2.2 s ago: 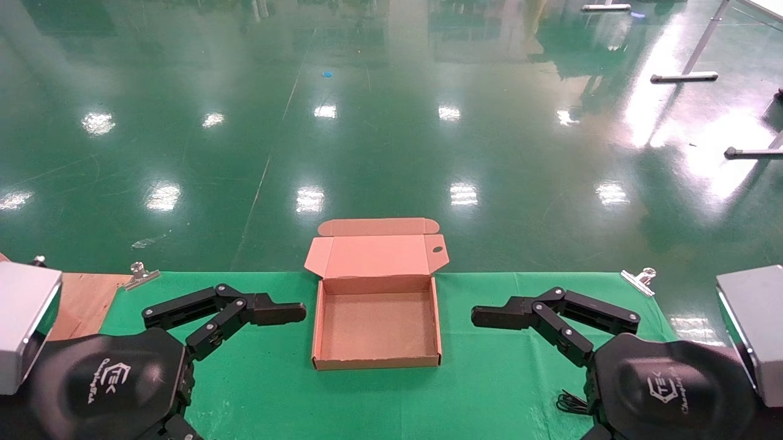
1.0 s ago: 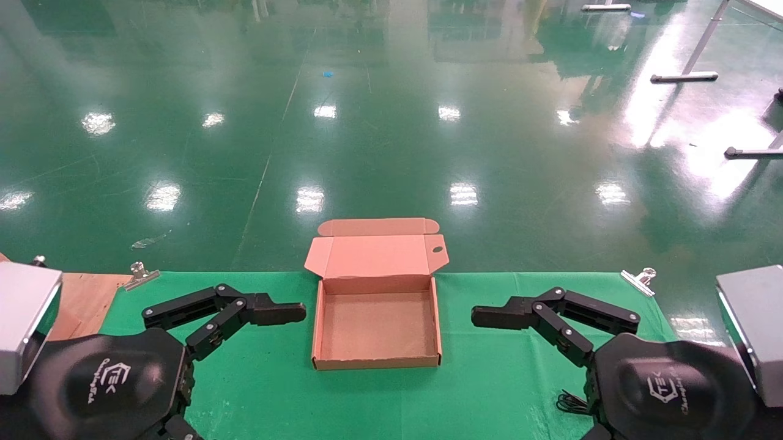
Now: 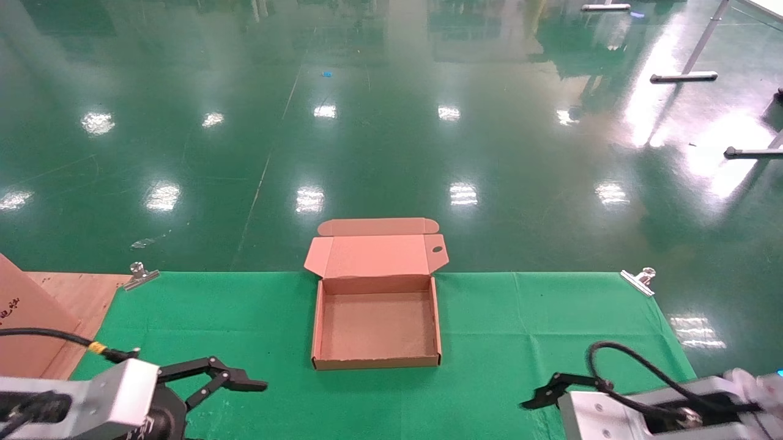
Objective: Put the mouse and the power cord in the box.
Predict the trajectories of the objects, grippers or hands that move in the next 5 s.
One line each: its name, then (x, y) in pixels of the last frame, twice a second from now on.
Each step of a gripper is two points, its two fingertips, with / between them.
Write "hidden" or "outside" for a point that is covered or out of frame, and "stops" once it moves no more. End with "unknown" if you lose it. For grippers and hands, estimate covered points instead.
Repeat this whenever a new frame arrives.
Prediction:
black wired mouse: hidden hidden (683, 428) (683, 428) (683, 428) (683, 428) (683, 428) (678, 422) (622, 384) (534, 328) (463, 283)
black bundled power cord: hidden hidden hidden hidden hidden hidden (192, 439) (189, 431) (206, 382) (237, 308) (274, 248)
robot's left gripper: outside/(261, 395) outside/(214, 421) outside/(187, 415) outside/(186, 416) outside/(182, 419) outside/(180, 427) outside outside/(178, 436) (183, 388)/(187, 378) (207, 308)/(211, 299) (268, 254)/(271, 245)
robot's right gripper: outside/(528, 434) outside/(590, 413) outside/(589, 397) outside/(593, 400) outside/(602, 398) outside/(608, 404) (617, 437)/(613, 419) (606, 417)/(605, 413) (576, 348)/(576, 345) (534, 275)/(533, 272) (458, 236)/(457, 233)

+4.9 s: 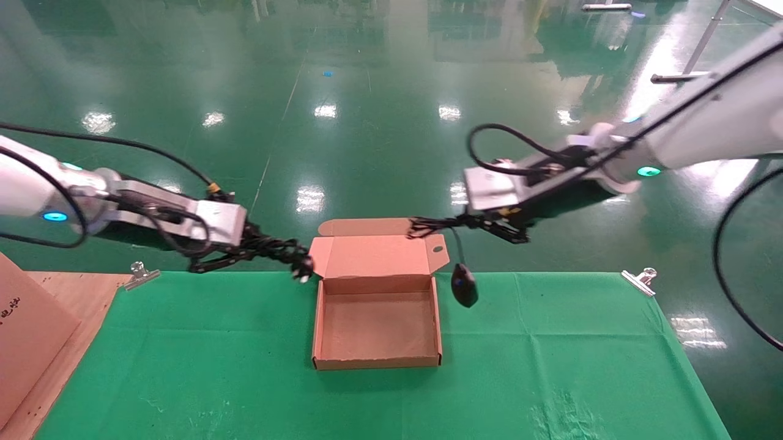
black wired mouse: (464, 282) (460, 284) (464, 278) (479, 271) (481, 280) (472, 285) (412, 290) (358, 324) (376, 321) (384, 325) (387, 325)
black bundled power cord: (262, 249) (322, 241) (365, 244) (366, 280) (384, 308) stops
robot's left gripper: (256, 260)/(258, 250) (324, 245)/(325, 235) (357, 242)/(358, 235) (370, 294)/(372, 287) (379, 309)/(381, 300) (378, 306)/(379, 289) (319, 296)/(314, 260) (231, 306)/(217, 261) (209, 310)/(193, 266) (209, 310)/(192, 266) (216, 307)/(198, 262)
robot's right gripper: (470, 238)/(470, 235) (439, 237)/(438, 234) (475, 225)/(475, 223) (506, 219)/(506, 216) (503, 227)/(503, 225) (482, 232)/(481, 229) (420, 246)/(419, 243) (371, 280)/(371, 278) (387, 288)/(386, 285) (393, 293)/(392, 288) (392, 307)/(390, 289)

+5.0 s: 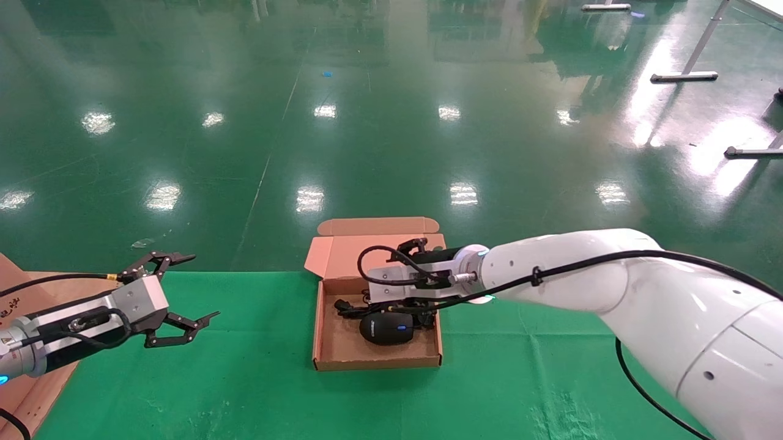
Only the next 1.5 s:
robot's left gripper: (216, 307)/(198, 262) (249, 291)/(227, 244) (274, 288)/(251, 234) (288, 323)/(273, 251)
robot's right gripper: (392, 307)/(390, 289) (382, 354)/(388, 314) (382, 375)/(397, 320) (411, 391)/(426, 320)

